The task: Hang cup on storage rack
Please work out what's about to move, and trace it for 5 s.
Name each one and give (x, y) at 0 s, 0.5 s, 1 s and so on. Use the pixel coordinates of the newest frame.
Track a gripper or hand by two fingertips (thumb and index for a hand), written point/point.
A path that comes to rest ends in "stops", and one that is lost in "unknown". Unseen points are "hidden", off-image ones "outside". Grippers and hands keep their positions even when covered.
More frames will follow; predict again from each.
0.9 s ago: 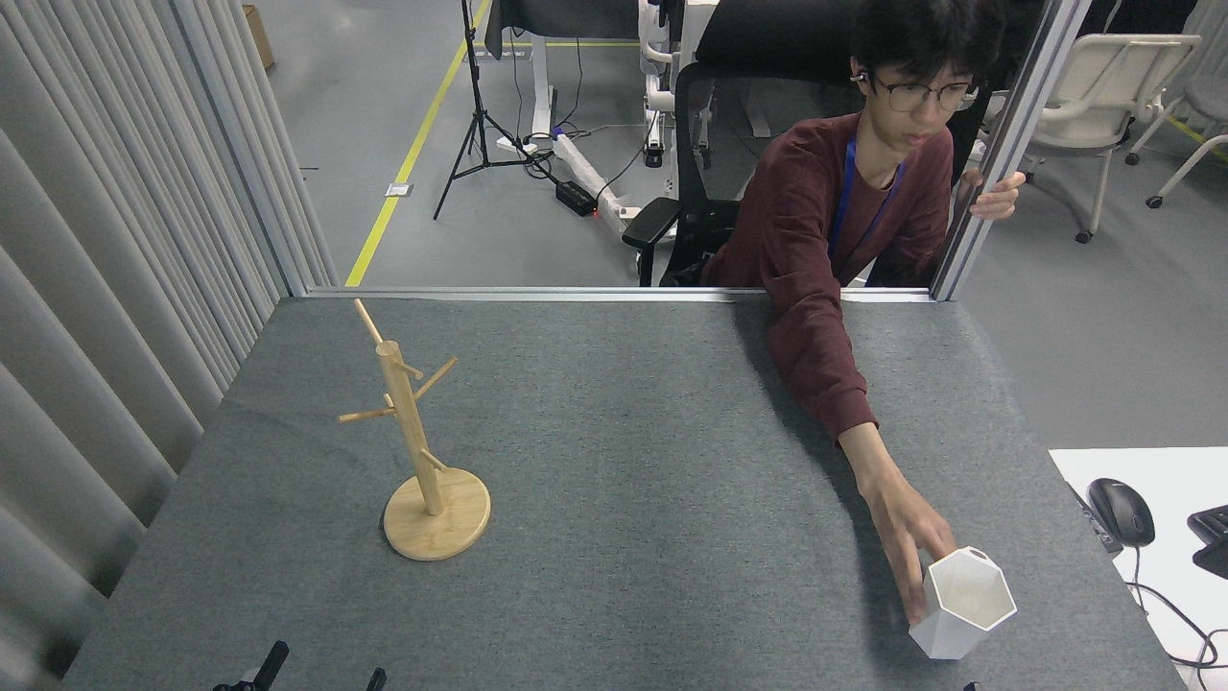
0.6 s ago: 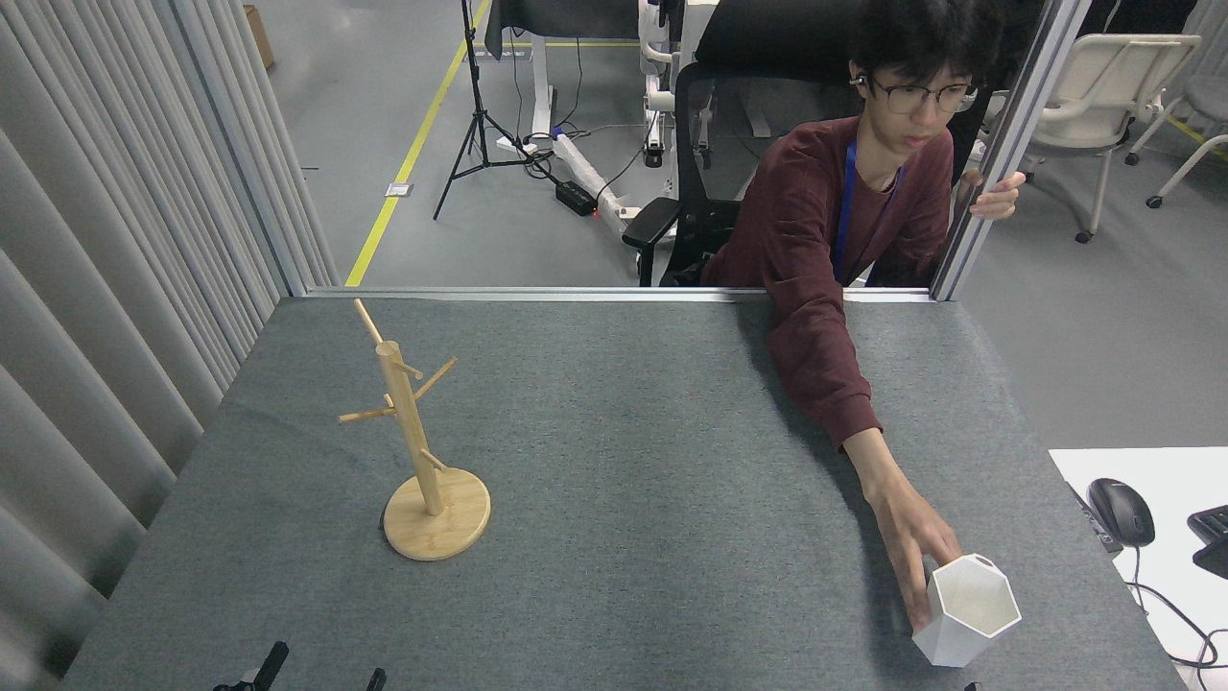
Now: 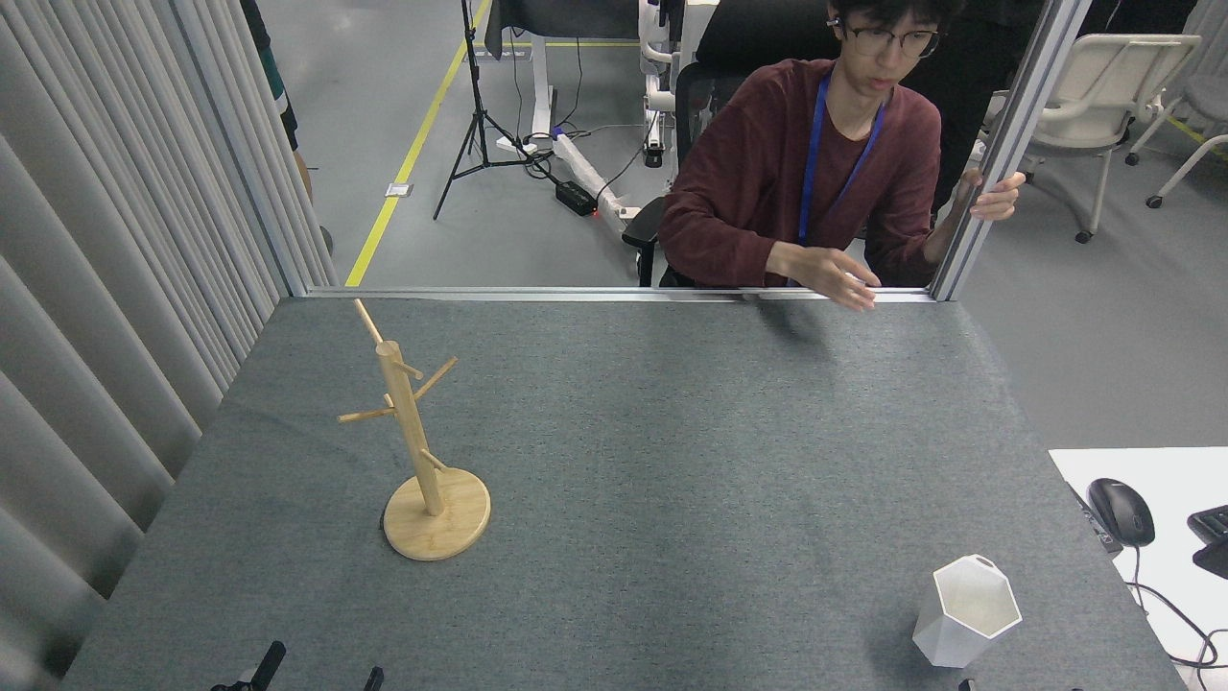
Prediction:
white hexagonal cup: (965, 612) (965, 612) (965, 612) (964, 596) (927, 549) (782, 499) (604, 542) (541, 579) (538, 587) stops
hand on the left: (879, 282)/(873, 303) (686, 284)/(677, 299) (740, 265)/(734, 284) (699, 268)/(689, 286) (672, 271)/(660, 288) stops
hand on the right: (975, 175)/(998, 184) (853, 102)/(878, 95) (772, 37)/(760, 32) (758, 42)/(746, 35) stops
robot's left gripper: (288, 641)/(378, 663) (284, 641)/(375, 663) (276, 643)/(368, 664) (254, 649)/(347, 669) (283, 645)/(373, 670) (461, 598)/(538, 647) (475, 595)/(551, 647) (490, 567)/(567, 620) (505, 572)/(580, 628) (546, 574)/(578, 598) (552, 576)/(575, 594)
robot's right gripper: (1066, 687)/(967, 681) (1042, 653)/(951, 647) (1026, 633)/(939, 626) (982, 600)/(927, 597) (1001, 553)/(950, 549) (773, 486)/(720, 498) (607, 541)/(552, 569) (565, 576)/(509, 611) (558, 585)/(503, 620) (557, 585)/(500, 619) (580, 586)/(486, 643)

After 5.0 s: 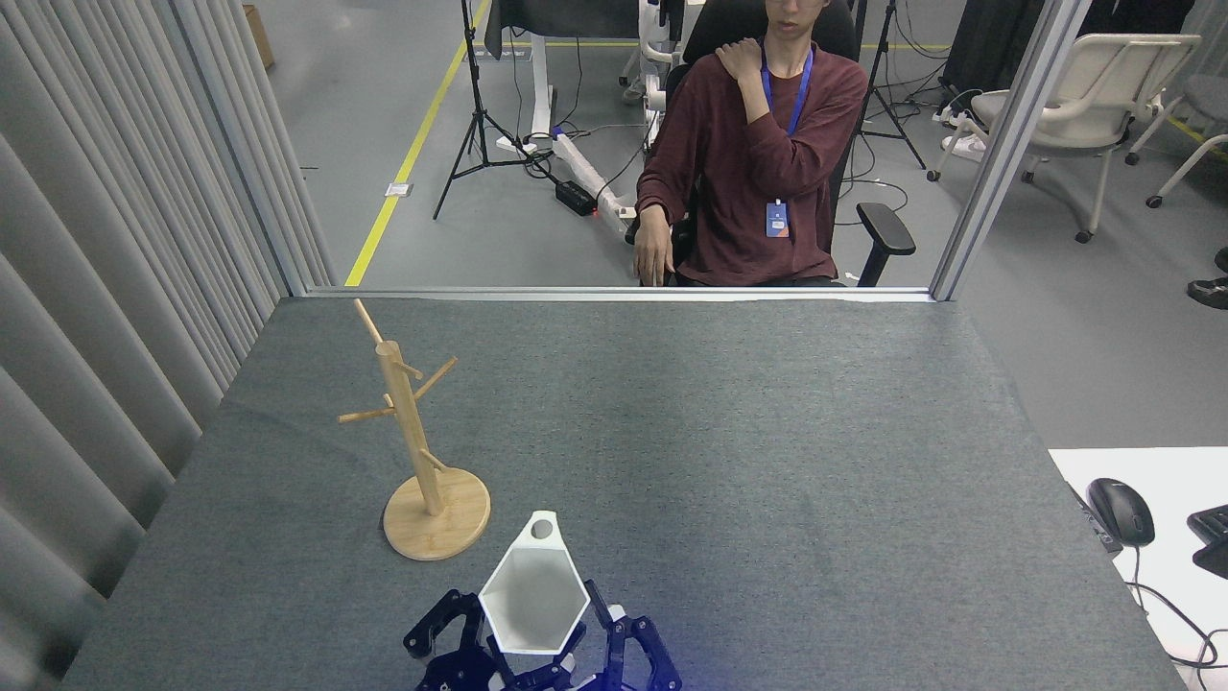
white hexagonal cup: (533, 589) (522, 603) (520, 612) (373, 578) (338, 523) (348, 485) (328, 478) (324, 468) (331, 462) (336, 457) (353, 457)
robot's left gripper: (552, 576)/(576, 594) (550, 577)/(573, 594) (548, 585)/(572, 604) (378, 556)/(404, 567) (331, 488)/(355, 500) (340, 459)/(363, 471) (311, 466)/(334, 478) (307, 446)/(331, 457) (294, 441)/(366, 482) (299, 430)/(371, 472) (308, 444)/(378, 489)
robot's right gripper: (577, 587)/(483, 645) (569, 583)/(473, 645) (664, 499)/(563, 532) (894, 567)/(807, 573) (887, 606)/(800, 615) (887, 607)/(800, 616) (887, 605)/(800, 614) (886, 602)/(799, 611) (882, 605)/(795, 614) stops

